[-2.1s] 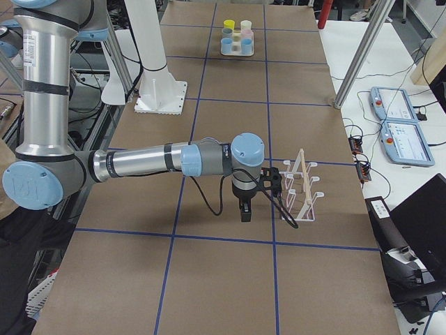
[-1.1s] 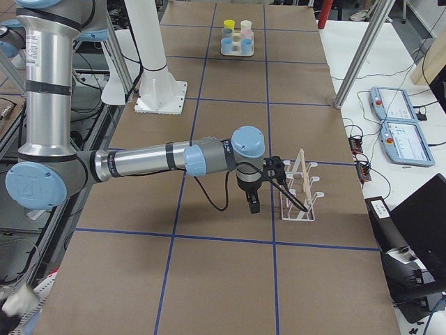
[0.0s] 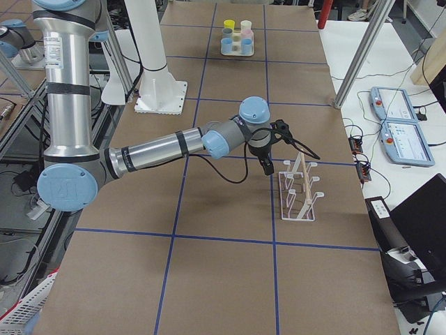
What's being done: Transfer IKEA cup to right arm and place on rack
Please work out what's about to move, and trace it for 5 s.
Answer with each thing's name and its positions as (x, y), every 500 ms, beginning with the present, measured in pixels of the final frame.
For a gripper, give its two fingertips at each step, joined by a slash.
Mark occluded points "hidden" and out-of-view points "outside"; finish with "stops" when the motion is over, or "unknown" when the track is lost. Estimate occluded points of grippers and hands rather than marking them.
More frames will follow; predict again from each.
white cup: (246, 27) (246, 27) (246, 27) (246, 27) (246, 27) (253, 21) (261, 14) (270, 7) (269, 13) (267, 18) (264, 25)
robot's left gripper: outside (254, 4)/(252, 9) (250, 14)/(248, 19) (248, 19)/(246, 23) (247, 21)/(247, 22) (247, 22)/(247, 22) (256, 11)/(256, 11) (269, 0)/(269, 0) outside (270, 8)/(270, 8) (260, 19)/(260, 19)
robot's right gripper: (258, 154)/(267, 172) (257, 150)/(267, 168) (257, 149)/(267, 168) (257, 149)/(266, 168) (257, 150)/(266, 168) (257, 149)/(266, 168) (264, 142)/(275, 159) (280, 123)/(296, 136) (282, 109)/(299, 118) (272, 84)/(289, 91) (261, 69)/(277, 72)

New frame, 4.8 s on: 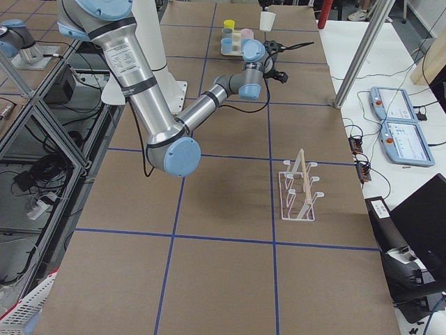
white cup: (267, 21) (261, 30) (257, 36) (257, 38) stops
robot's left gripper: (264, 15)/(265, 15) (256, 21)/(256, 21) (254, 33)/(254, 33) (255, 35)/(255, 35) (255, 35)/(255, 35) (255, 35)/(255, 35) (254, 36)/(254, 36) stops
robot's right gripper: (266, 76)/(282, 81) (257, 64)/(273, 66) (252, 55)/(267, 57) (248, 51)/(263, 53) (248, 48)/(264, 50) (249, 49)/(264, 49) (249, 50)/(263, 49) (249, 49)/(263, 49) (250, 49)/(264, 49) (253, 50)/(264, 50) (254, 51)/(265, 51)

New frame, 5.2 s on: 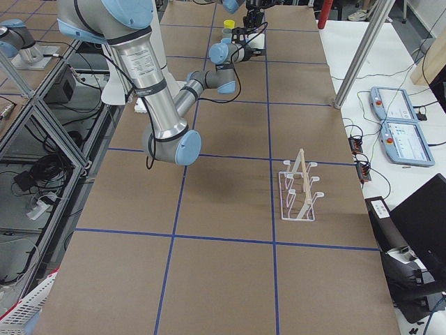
white cup: (256, 41) (262, 53) (269, 69) (277, 90) (284, 118) (292, 146) (291, 154) (291, 162) (290, 169) (290, 171) (291, 172)
robot's left gripper: (250, 38)/(254, 37) (250, 34)/(260, 31) (258, 30)/(266, 28) (263, 23)/(266, 23) (262, 17)/(264, 18) stops
robot's right gripper: (254, 52)/(265, 52) (256, 61)/(267, 62) (265, 76)/(276, 76) (273, 100)/(284, 99) (282, 134)/(295, 127) (291, 158)/(304, 146) (296, 168)/(307, 155) (295, 172)/(304, 160) (294, 175)/(303, 164) (295, 177)/(304, 166) (295, 179)/(304, 168)

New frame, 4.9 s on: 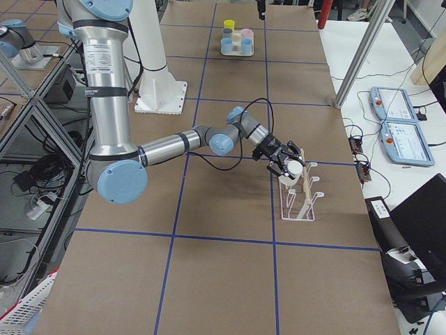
white cup: (291, 172) (290, 173) (290, 173) (290, 178) (290, 182) stops
robot's left gripper: (261, 18)/(263, 20) (261, 19)/(263, 20) (261, 19)/(263, 20) (261, 19)/(263, 20) (262, 18)/(264, 20) (264, 14)/(264, 16) (263, 8)/(261, 14) (256, 10)/(255, 16) (253, 22)/(252, 28) (250, 26)/(248, 33) (248, 30)/(247, 33)
robot's right gripper: (295, 179)/(304, 167) (294, 179)/(303, 168) (294, 179)/(303, 168) (291, 178)/(303, 163) (293, 167)/(305, 151) (287, 154)/(302, 138) (273, 139)/(291, 133) (263, 124)/(278, 129) (259, 120)/(272, 128) stops

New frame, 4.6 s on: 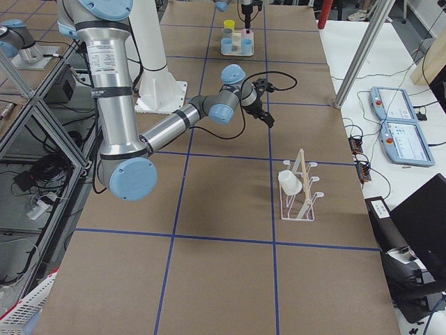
pink cup: (247, 36) (249, 33) (251, 30) (255, 25) (263, 18) (267, 13) (262, 17) (258, 21) (254, 27) (252, 32) (252, 33)
robot's left gripper: (249, 27)/(248, 33) (247, 31)/(247, 32) (248, 29)/(248, 29) (257, 17)/(257, 17) (265, 11)/(265, 11) (265, 10)/(265, 10) (261, 13)/(261, 13) (256, 19)/(256, 18) (252, 27)/(252, 27) (250, 31)/(250, 31) (249, 32)/(249, 32)
robot's right gripper: (257, 118)/(271, 126) (258, 118)/(271, 126) (258, 115)/(272, 123) (263, 102)/(277, 109) (265, 81)/(279, 88) (260, 69)/(275, 75) (251, 56)/(267, 60) (247, 47)/(262, 49) (245, 43)/(260, 44) stops

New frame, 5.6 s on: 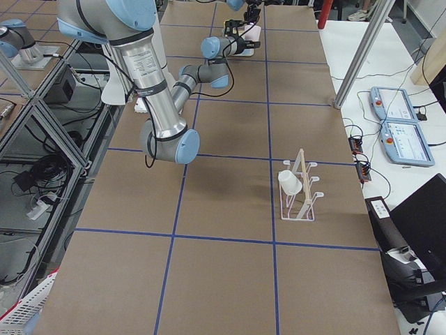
pink cup: (252, 34) (260, 44) (269, 53) (277, 63) (294, 83) (313, 104) (326, 127) (333, 153) (334, 169) (329, 172) (326, 174)
robot's left gripper: (249, 32)/(250, 32) (248, 31)/(254, 29) (254, 26)/(262, 22) (257, 24)/(264, 21) stops
robot's right gripper: (248, 43)/(259, 43) (248, 44)/(259, 44) (256, 57)/(267, 57) (271, 73)/(281, 72) (291, 92)/(303, 85) (312, 113)/(326, 102) (332, 137)/(343, 125) (342, 163)/(351, 151) (337, 180)/(346, 168) (332, 180)/(341, 167) (329, 183)/(338, 171)

